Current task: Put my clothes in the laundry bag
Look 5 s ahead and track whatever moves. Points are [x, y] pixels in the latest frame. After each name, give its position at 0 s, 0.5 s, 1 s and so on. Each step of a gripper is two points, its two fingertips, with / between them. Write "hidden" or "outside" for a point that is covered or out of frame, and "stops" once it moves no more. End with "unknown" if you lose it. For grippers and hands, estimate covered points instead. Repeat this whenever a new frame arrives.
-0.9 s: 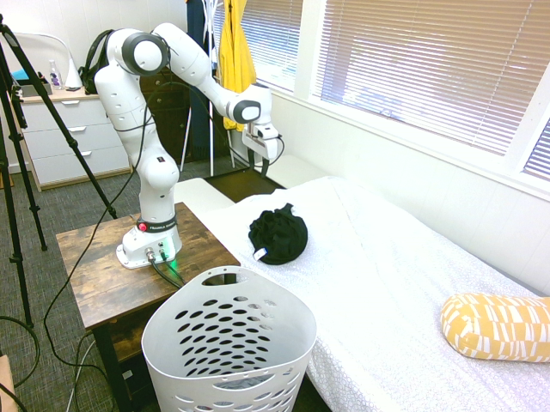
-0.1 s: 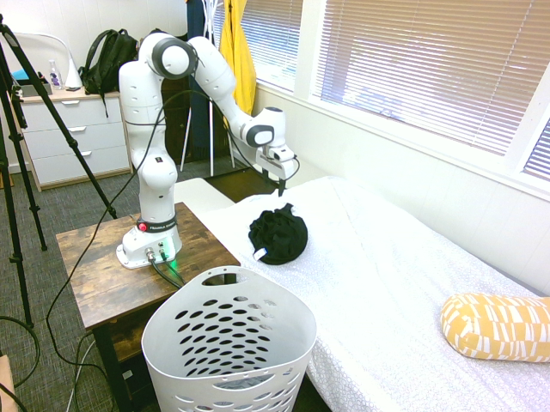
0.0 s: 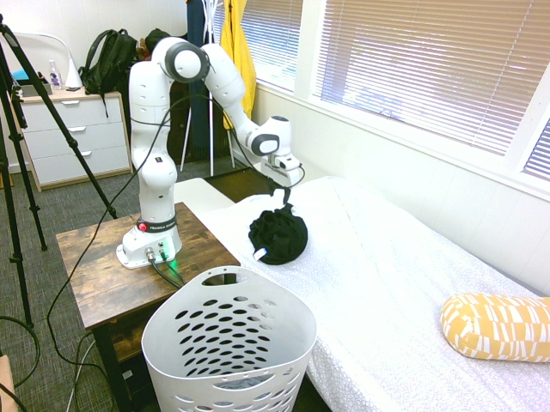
black garment: [278, 235] [278, 235] [278, 235] [278, 235] [278, 235] [278, 235] [278, 234] [278, 233] [277, 223] [277, 205] [276, 187]
gripper: [286, 205]/[274, 197] [296, 237]/[285, 226] [295, 247]/[286, 234] [293, 249]/[284, 236] [291, 249]/[283, 236] [289, 246]/[283, 237] [287, 242]/[285, 239] [285, 233]/[285, 233] [285, 200]/[285, 200] [291, 156]/[291, 156] [284, 117]/[284, 117]

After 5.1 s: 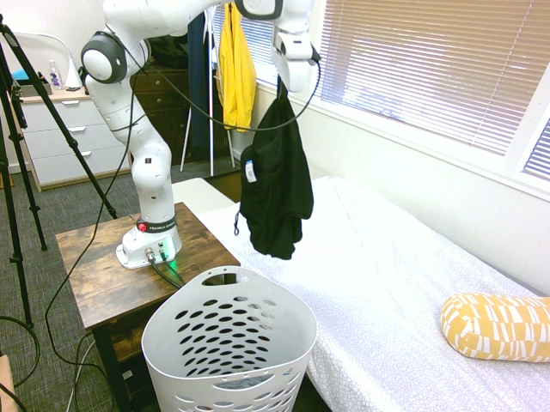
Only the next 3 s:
black garment: [276, 182] [260, 208] [248, 246] [241, 302] [234, 361] [231, 379] [231, 379]
gripper: [280, 107]/[280, 107] [263, 93]/[263, 93] [251, 142]/[251, 142] [245, 243]/[245, 243] [233, 280]/[235, 278] [252, 261]/[259, 252] [302, 195]/[301, 184]

